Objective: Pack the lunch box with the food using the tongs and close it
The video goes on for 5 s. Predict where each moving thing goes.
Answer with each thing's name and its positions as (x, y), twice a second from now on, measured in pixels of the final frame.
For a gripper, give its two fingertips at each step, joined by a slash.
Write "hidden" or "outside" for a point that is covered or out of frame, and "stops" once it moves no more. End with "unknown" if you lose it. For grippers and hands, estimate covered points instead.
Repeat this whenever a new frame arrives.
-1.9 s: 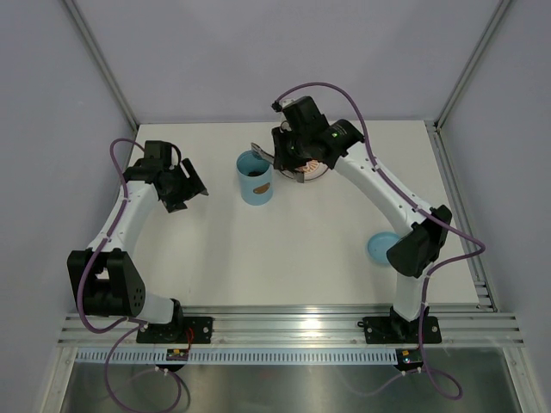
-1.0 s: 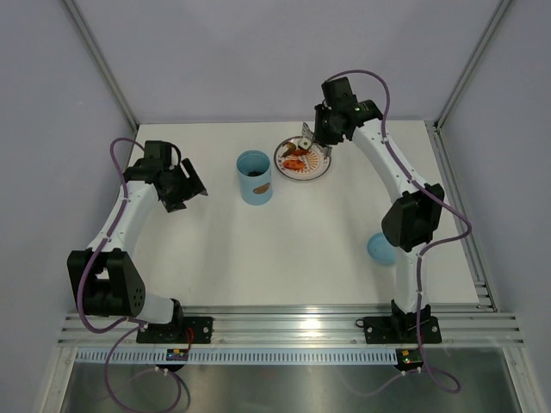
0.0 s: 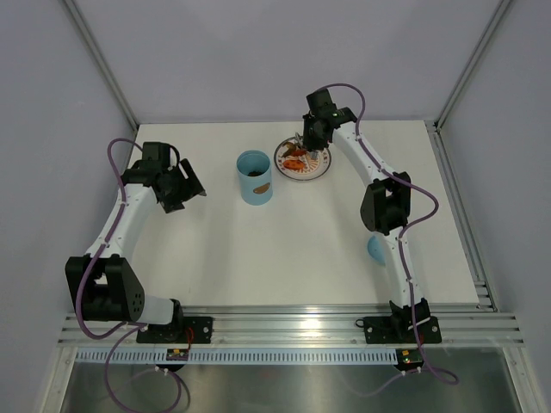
metal tongs: (307, 146) (311, 152) (309, 152) (308, 151) (304, 152) (301, 154) (301, 158) (302, 153) (296, 151) (277, 159) (274, 163)
brown shrimp: (289, 149) (289, 147) (289, 147) (289, 147) (289, 147) (290, 145) (291, 143) (292, 135) (282, 128) (255, 133) hidden
small red-brown drumstick: (300, 152) (301, 157) (302, 160) (302, 163) (302, 164) (302, 164) (303, 164) (304, 164) (304, 164) (305, 164) hidden
robot's right gripper: (304, 149)/(308, 150) (309, 159)/(313, 159) (311, 164)/(315, 164) (305, 154)/(313, 155) (295, 156)/(307, 158) (291, 157)/(304, 159) (297, 161)/(305, 163) (300, 159)/(306, 160) (301, 148)/(308, 149) (275, 165)/(282, 164) (272, 180)/(279, 179)

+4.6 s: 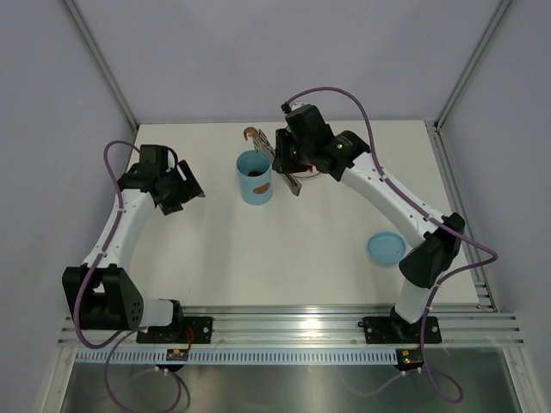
metal tongs: (275, 160) (274, 164) (273, 168) (273, 155) (315, 142) (319, 149) (315, 152) (313, 152) (311, 156) (311, 153) (295, 153)
robot's right gripper: (275, 167)/(282, 166) (272, 182)/(279, 181) (269, 184)/(280, 182) (269, 162)/(279, 160) (311, 137)/(322, 138) (312, 156)/(325, 156) (310, 155)/(324, 155) (308, 158)/(323, 158) (306, 160)/(320, 160) (310, 160)/(318, 160) (310, 143)/(320, 143)

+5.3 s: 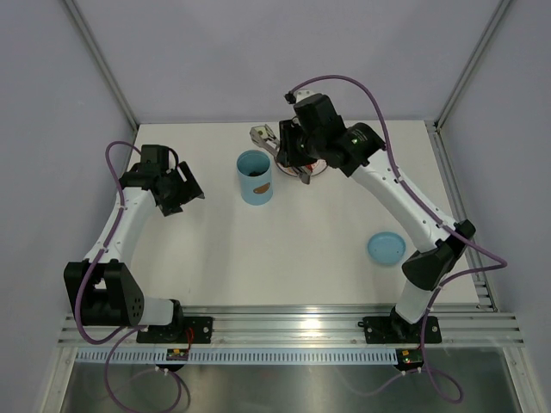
metal tongs: (280, 154) (271, 171) (271, 175) (274, 168) (301, 155) (312, 162) (307, 166) (303, 167) (301, 168) (299, 168) (301, 163)
sushi roll piece: (261, 133) (255, 157) (254, 169) stops
orange chicken wing: hidden hidden hidden hidden (294, 163) (294, 163) (294, 162) (294, 162) (294, 161) (294, 159) (296, 152)
robot's right gripper: (280, 158)/(290, 156) (271, 175)/(281, 173) (269, 179)/(282, 176) (267, 174)/(279, 171) (294, 156)/(307, 154) (312, 167)/(324, 167) (302, 172)/(314, 172) (298, 173)/(312, 173) (295, 174)/(310, 174) stops

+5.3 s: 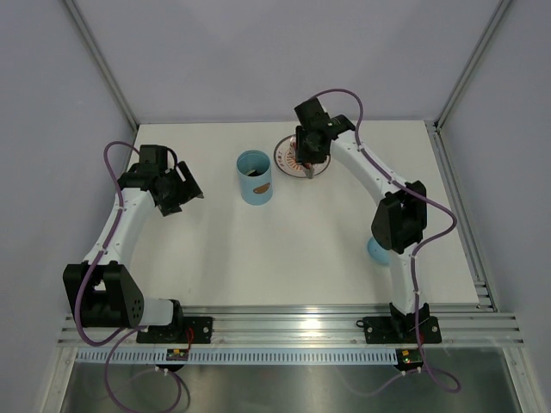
metal tongs: (302, 157) (298, 150) (275, 158) (271, 171) (271, 173) (274, 170) (300, 160) (370, 175) (376, 168) (373, 176) (372, 178)
orange chicken wing: (296, 145) (289, 135) (262, 139) (258, 157) (257, 165) (258, 170) stops
robot's right gripper: (300, 163)/(309, 163) (297, 147)/(307, 147) (274, 163)/(284, 162) (269, 175)/(279, 174) (267, 176)/(280, 174) (268, 172)/(277, 170) (298, 156)/(304, 156) (369, 187)/(375, 187) (374, 171)/(379, 173) (360, 168)/(385, 176) (374, 185)/(398, 196)

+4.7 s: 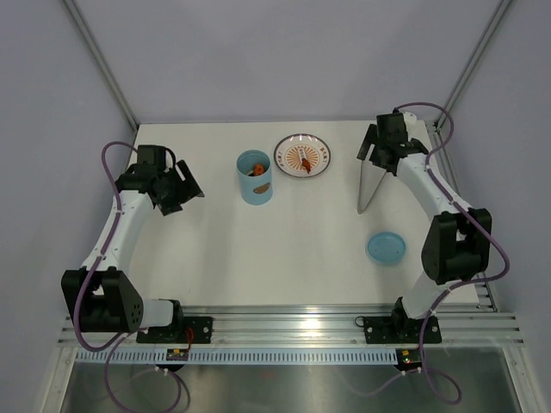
round blue lid: (386, 248) (386, 248) (385, 253) (366, 248) (322, 230) (299, 225) (293, 226) (292, 226) (290, 227) (290, 229) (285, 229)
robot's left gripper: (182, 207)/(202, 194) (181, 205)/(201, 193) (181, 205)/(201, 193) (182, 205)/(202, 193) (197, 216)/(219, 206) (261, 238)/(284, 244) (276, 228)/(297, 235) (279, 224)/(296, 230) (282, 225)/(290, 227) (282, 227)/(288, 229) (276, 229)/(283, 231)
robot's right gripper: (367, 156)/(393, 166) (368, 232)/(388, 242) (357, 248)/(371, 254) (360, 247)/(360, 247) (309, 217)/(309, 217) (290, 208)/(290, 208) (290, 212)/(290, 212) (286, 207)/(286, 207) (285, 209)/(285, 209) (285, 208)/(287, 216) (297, 213)/(301, 223)

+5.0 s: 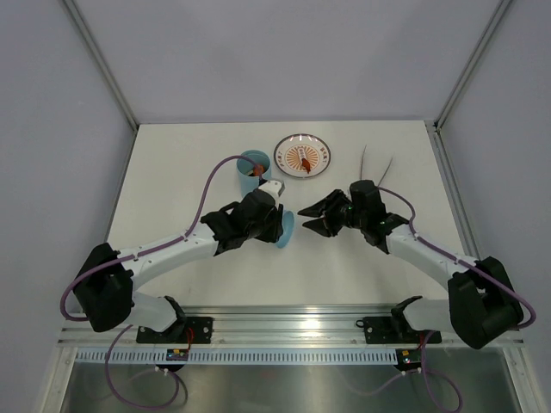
round blue lid: (284, 229) (250, 227) hidden hidden (261, 238) (262, 240) stops
robot's left gripper: (275, 229)/(282, 231) (246, 224)/(254, 226) (246, 228)/(252, 232) (263, 237)/(272, 244) (268, 236)/(292, 253) (247, 234)/(269, 245) (252, 235)/(271, 235) (247, 237)/(266, 228) (249, 240)/(268, 230) (258, 235)/(261, 234) (254, 238)/(274, 237)
robot's right gripper: (300, 212)/(304, 223) (335, 213)/(342, 223) (339, 219)/(348, 228) (346, 220)/(355, 229) (350, 219)/(359, 229) (352, 219)/(361, 229) (351, 220)/(361, 229) (350, 222)/(360, 231) stops

